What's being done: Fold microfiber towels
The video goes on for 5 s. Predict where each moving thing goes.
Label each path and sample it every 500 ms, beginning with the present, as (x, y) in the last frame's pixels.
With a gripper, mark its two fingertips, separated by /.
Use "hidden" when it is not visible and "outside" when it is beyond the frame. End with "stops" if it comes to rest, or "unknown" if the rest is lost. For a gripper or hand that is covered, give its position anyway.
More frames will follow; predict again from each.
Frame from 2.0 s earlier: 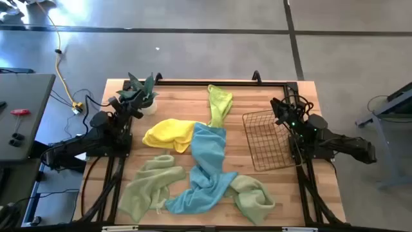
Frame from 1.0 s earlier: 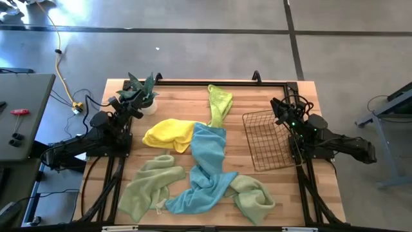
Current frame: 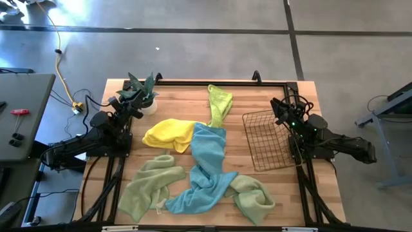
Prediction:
robot's left gripper: (142, 90)/(144, 91) (142, 90)/(144, 91) (142, 90)/(144, 91) (142, 90)/(144, 91) (142, 90)/(144, 91) (142, 90)/(144, 91) (142, 90)/(143, 91) (141, 89)/(143, 91) (141, 90)/(143, 93) (155, 87)/(157, 92) (174, 91)/(175, 95)
robot's right gripper: (270, 100)/(273, 98) (270, 100)/(273, 98) (270, 100)/(273, 98) (271, 100)/(272, 98) (272, 98)/(271, 100) (271, 99)/(270, 101) (272, 99)/(272, 99) (279, 93)/(280, 92) (274, 87)/(277, 86) (250, 78)/(254, 75) (223, 90)/(229, 88)

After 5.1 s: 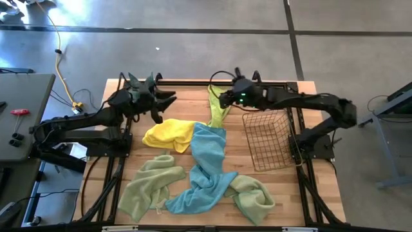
lime green towel: (220, 105) (220, 105) (220, 105) (218, 107) (210, 106) (206, 106) (205, 107) (204, 107) (189, 114) (185, 115) (184, 115)
robot's left gripper: (176, 94)/(177, 98) (182, 109)/(181, 114) (169, 109)/(167, 115) (164, 112)/(161, 119) (161, 111)/(157, 118) (161, 111)/(158, 118) (163, 113)/(160, 119) (164, 113)/(160, 119) (164, 113)/(160, 120) (165, 115)/(161, 121) (168, 117)/(164, 123)
robot's right gripper: (221, 94)/(227, 92) (212, 104)/(218, 102) (218, 101)/(224, 100) (217, 106)/(223, 104) (205, 104)/(211, 102) (200, 107)/(205, 104) (211, 111)/(216, 107) (209, 119)/(215, 116) (182, 116)/(186, 112) (190, 125)/(194, 122) (197, 123)/(201, 118)

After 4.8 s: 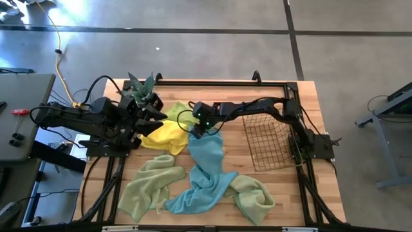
lime green towel: (185, 115) (184, 115) (183, 115) (182, 115) (184, 114) (184, 114) (184, 114) (183, 115) (179, 119) (175, 123) (171, 126)
robot's right gripper: (195, 129)/(199, 125) (206, 118)/(211, 113) (194, 121)/(198, 117) (175, 121)/(179, 118) (191, 119)/(195, 115) (201, 125)/(205, 120) (199, 124)/(201, 118) (195, 126)/(199, 120) (190, 119)/(190, 119) (172, 119)/(172, 118) (164, 126)/(164, 126)

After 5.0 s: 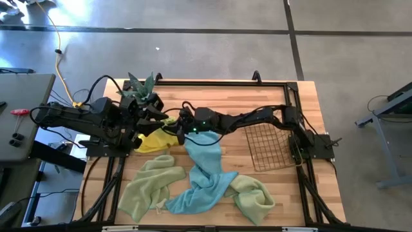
lime green towel: (171, 126) (168, 137) (164, 148) (165, 152) stops
light blue towel: (203, 148) (203, 147) (203, 147) (203, 146) (203, 146) (203, 146) (203, 146) (204, 146) (208, 142) (215, 136) (222, 134)
robot's left gripper: (168, 117)/(164, 122) (165, 114)/(161, 120) (165, 113)/(161, 120) (172, 117)/(169, 123) (194, 125)/(191, 131) (195, 123)/(193, 128) (196, 117)/(194, 122) (196, 116)/(194, 121) (198, 117)/(196, 122) (191, 115)/(190, 121) (200, 108)/(201, 118)
robot's right gripper: (164, 126)/(164, 126) (164, 134)/(164, 134) (166, 150)/(166, 145) (185, 122)/(188, 115) (207, 119)/(212, 114) (211, 124)/(216, 118) (211, 127)/(214, 124) (215, 128)/(215, 128) (217, 115)/(217, 115) (224, 103)/(224, 103) (227, 119)/(227, 119)

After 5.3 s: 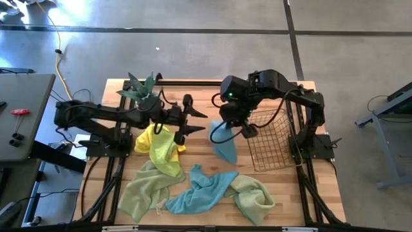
light blue towel: (223, 140) (226, 147) (227, 148) (224, 148) (220, 150) (219, 150) (219, 150) (215, 137) (210, 116) (203, 90) (204, 75)
robot's left gripper: (208, 117)/(206, 127) (222, 129)/(217, 138) (228, 135)/(221, 143) (213, 152)/(206, 156) (207, 153)/(202, 158) (201, 157)/(196, 161) (204, 157)/(202, 160) (207, 147)/(207, 147) (200, 100)/(200, 100) (191, 74)/(191, 74) (189, 67)/(189, 67)
robot's right gripper: (227, 129)/(227, 129) (228, 134)/(228, 134) (228, 133)/(228, 133) (228, 129)/(228, 129) (228, 128)/(228, 128) (228, 126)/(228, 126) (228, 126)/(228, 126) (228, 114)/(228, 114) (222, 86)/(222, 86) (220, 63)/(220, 63) (223, 56)/(223, 56)

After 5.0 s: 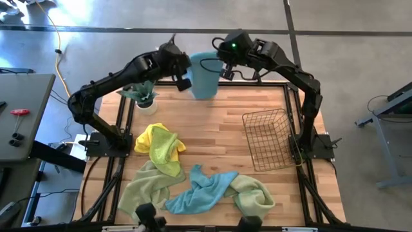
light blue towel: (204, 75) (206, 89) (207, 102) (209, 116) (209, 119) (211, 120) (214, 121) (220, 121) stops
robot's left gripper: (189, 67)/(189, 67) (193, 107)/(193, 107) (194, 114)/(194, 116) (203, 109)/(204, 115) (220, 108)/(220, 114) (221, 114)/(221, 120) (219, 121)/(218, 126) (219, 125)/(219, 128) (223, 132)/(223, 134) (219, 135)/(219, 138) (215, 138)/(215, 138)
robot's right gripper: (223, 56)/(223, 56) (226, 97)/(226, 97) (225, 99)/(225, 99) (222, 109)/(222, 109) (224, 110)/(224, 110) (224, 109)/(224, 109) (226, 106)/(226, 106) (230, 101)/(230, 101) stops

